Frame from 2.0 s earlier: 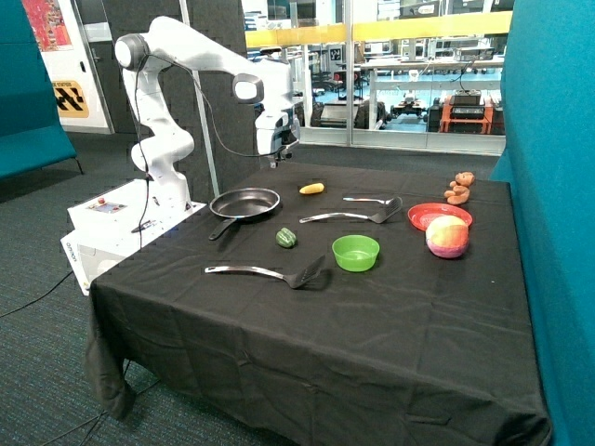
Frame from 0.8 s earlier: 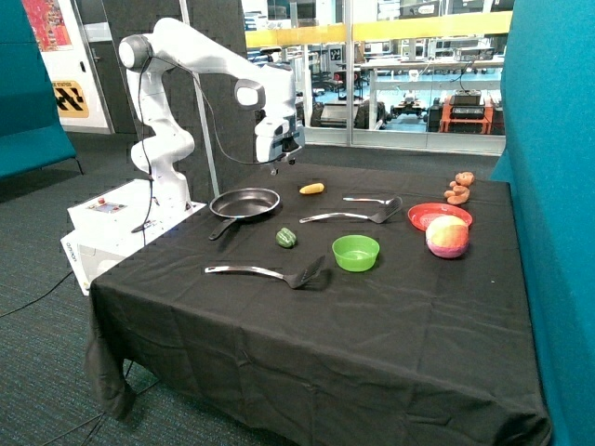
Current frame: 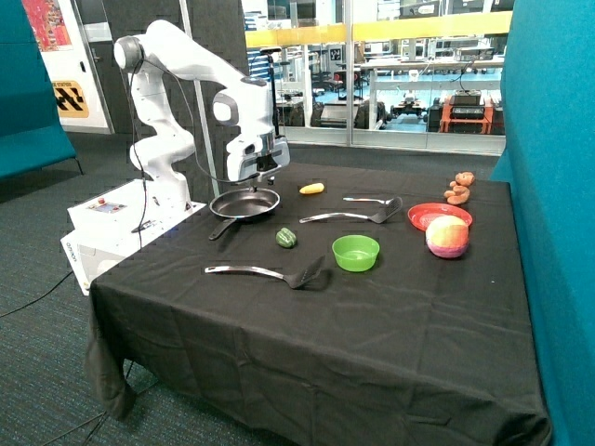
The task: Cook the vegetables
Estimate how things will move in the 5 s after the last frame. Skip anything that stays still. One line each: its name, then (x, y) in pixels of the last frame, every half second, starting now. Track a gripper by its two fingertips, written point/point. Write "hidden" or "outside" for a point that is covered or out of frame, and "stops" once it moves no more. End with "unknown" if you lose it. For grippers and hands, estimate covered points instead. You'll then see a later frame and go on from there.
gripper: (255, 192)/(269, 186) (248, 205)/(265, 197) (249, 217)/(268, 208) (254, 225)/(273, 216) (265, 227)/(283, 217) (270, 230)/(288, 220) (274, 235)/(292, 225) (277, 237)/(294, 228) (278, 239)/(294, 230) (278, 241)/(293, 232) (278, 242)/(291, 234)

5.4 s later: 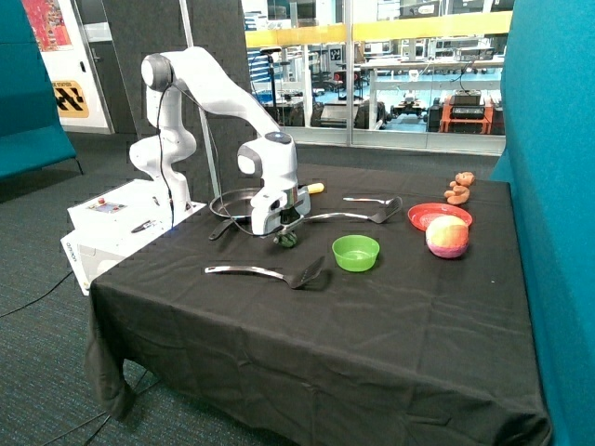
green striped toy vegetable: (287, 238) (287, 234) (289, 216) (281, 203) (272, 190) (264, 177) (261, 187) (258, 200) (257, 201) stops
gripper: (279, 240)/(289, 234) (279, 236)/(289, 230) (280, 219)/(288, 213) (276, 199)/(283, 194) (266, 184)/(271, 179) (257, 182)/(262, 177) (255, 192)/(261, 187) (251, 203)/(257, 198) (251, 203)/(257, 198) (249, 204)/(258, 196) (259, 195)/(266, 187)

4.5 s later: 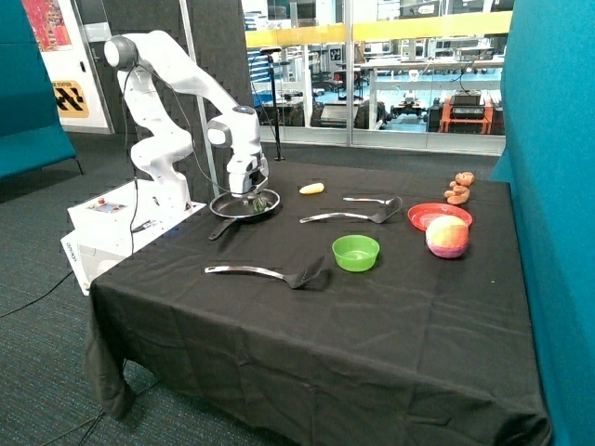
gripper: (249, 204)/(258, 196) (259, 195)/(266, 187) (278, 186)/(281, 178) (290, 179)/(291, 172) (300, 177)/(299, 171) (310, 182)/(309, 176) (313, 187)/(313, 180) (315, 190)/(314, 184) (315, 192)/(315, 187) stops

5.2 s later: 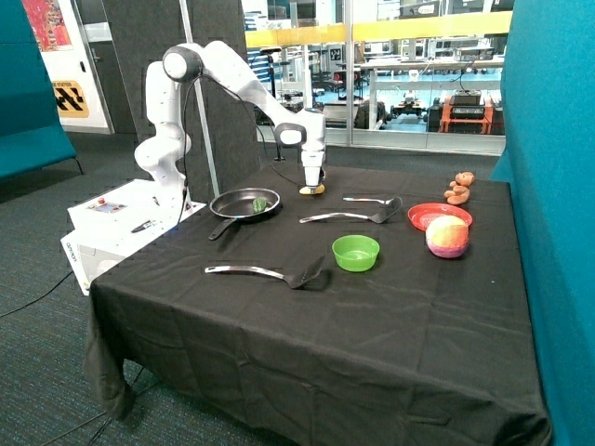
yellow toy corn cob: (312, 190) (312, 190) (308, 181) (293, 170) (278, 167) (265, 170) (258, 179) (250, 188) (244, 196) stops
gripper: (315, 193)/(315, 190) (313, 193)/(313, 190) (310, 184)/(310, 182) (294, 174)/(295, 171) (278, 170)/(280, 167) (265, 172)/(267, 169) (250, 181)/(253, 178) (243, 192)/(247, 188) (242, 200)/(246, 196) stops

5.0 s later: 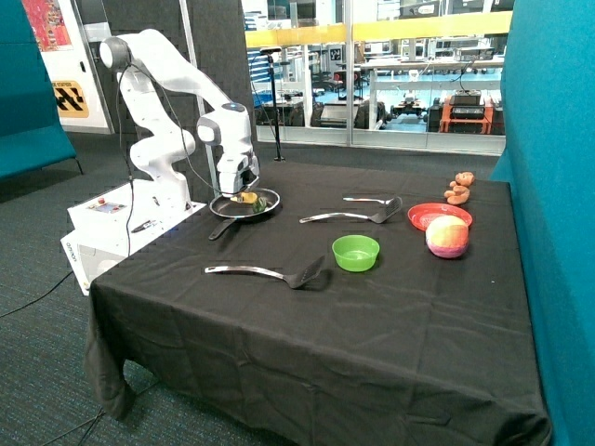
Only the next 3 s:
yellow toy corn cob: (244, 198) (244, 200) (248, 199) (244, 203) (239, 208) (234, 213) (234, 213)
gripper: (242, 201)/(246, 198) (242, 203)/(246, 200) (247, 201)/(250, 197) (247, 202)/(253, 195) (246, 199)/(254, 190) (246, 191)/(252, 183) (247, 186)/(252, 178)

